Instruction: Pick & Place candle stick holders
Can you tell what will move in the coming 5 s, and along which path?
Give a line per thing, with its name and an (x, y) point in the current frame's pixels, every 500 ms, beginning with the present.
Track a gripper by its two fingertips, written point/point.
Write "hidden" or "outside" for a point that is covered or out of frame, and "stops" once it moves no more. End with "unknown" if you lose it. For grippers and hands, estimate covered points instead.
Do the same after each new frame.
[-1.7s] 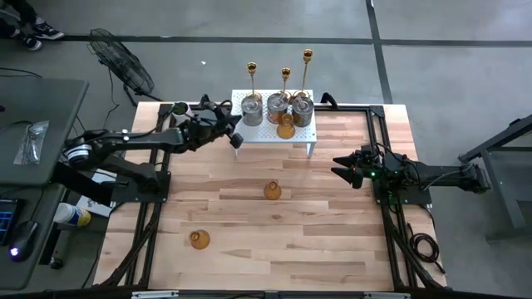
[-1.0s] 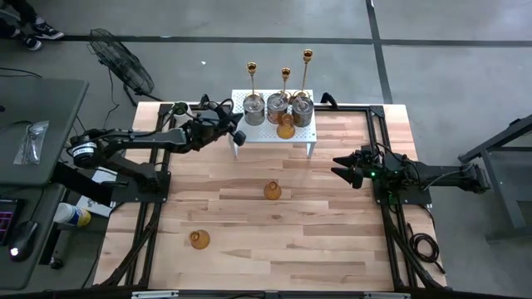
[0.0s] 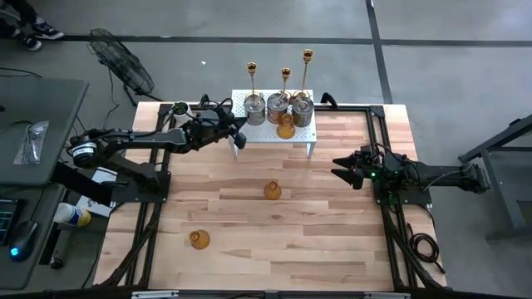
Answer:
robot's left gripper: (247, 118)/(247, 118) (249, 119)/(249, 119) (249, 119)/(249, 119) (252, 116)/(252, 116) (252, 116)/(252, 116) (249, 121)/(249, 121) (250, 136)/(250, 136) (252, 145)/(252, 145) (258, 159)/(259, 168) (263, 174)/(264, 190) (258, 172)/(261, 187)

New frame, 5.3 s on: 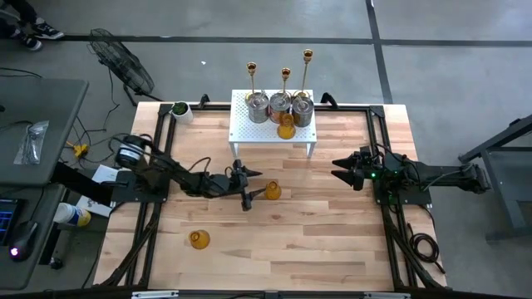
amber glass candle holder: (273, 190) (273, 190) (273, 190) (273, 190) (274, 191) (274, 192) (271, 180) (262, 152) (262, 133) (263, 125) (263, 125)
robot's left gripper: (263, 175)/(266, 190) (273, 183)/(275, 198) (276, 182)/(279, 197) (276, 183)/(279, 193) (277, 184)/(280, 193) (279, 185)/(281, 192) (278, 174)/(281, 181) (260, 144)/(265, 150) (261, 117)/(267, 122) (265, 114)/(271, 118) (264, 115)/(271, 119)

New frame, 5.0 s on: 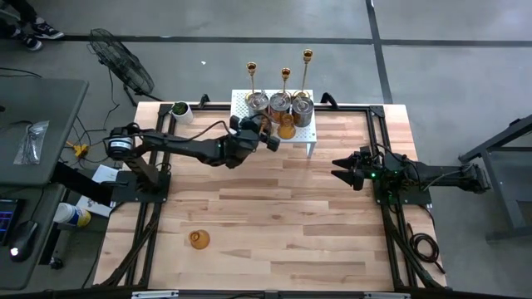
robot's left gripper: (264, 115)/(271, 119) (263, 114)/(270, 117) (265, 115)/(273, 119) (265, 115)/(273, 119) (260, 112)/(275, 119) (261, 110)/(276, 117) (262, 105)/(278, 113) (272, 104)/(286, 115) (276, 105)/(289, 119) (272, 108)/(285, 121) (266, 106)/(280, 119)

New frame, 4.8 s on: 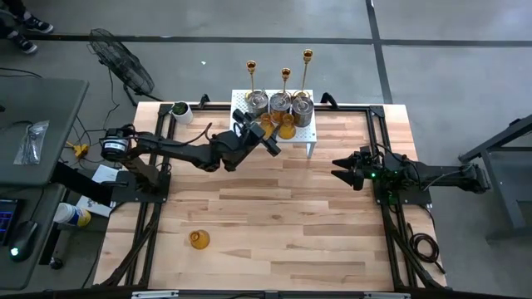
robot's left gripper: (269, 107)/(283, 121) (264, 106)/(279, 119) (253, 111)/(266, 125) (238, 126)/(249, 141) (229, 166)/(230, 182) (211, 193)/(206, 209) (196, 210)/(187, 225) (194, 214)/(185, 229) (198, 224)/(187, 238) (205, 234)/(192, 248) (208, 237)/(198, 249)

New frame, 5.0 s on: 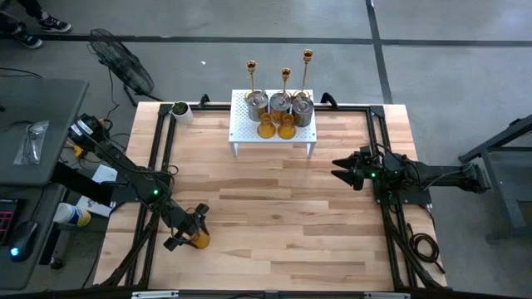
amber glass candle holder: (199, 239) (202, 237) (216, 220) (227, 191) (236, 157) (242, 136) (242, 128) stops
robot's left gripper: (208, 237)/(198, 249) (207, 239)/(201, 246) (223, 221)/(220, 229) (235, 190)/(235, 199) (239, 151)/(244, 159) (244, 122)/(251, 125) (243, 114)/(250, 118) stops

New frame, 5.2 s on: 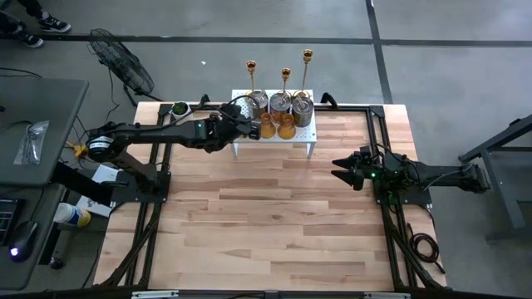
robot's left gripper: (242, 115)/(250, 117) (242, 114)/(250, 116) (242, 114)/(250, 116) (242, 112)/(250, 114) (244, 107)/(253, 110) (244, 107)/(252, 110) (242, 103)/(254, 108) (241, 97)/(255, 104) (234, 114)/(242, 121) (236, 128)/(236, 128) (241, 128)/(241, 128)

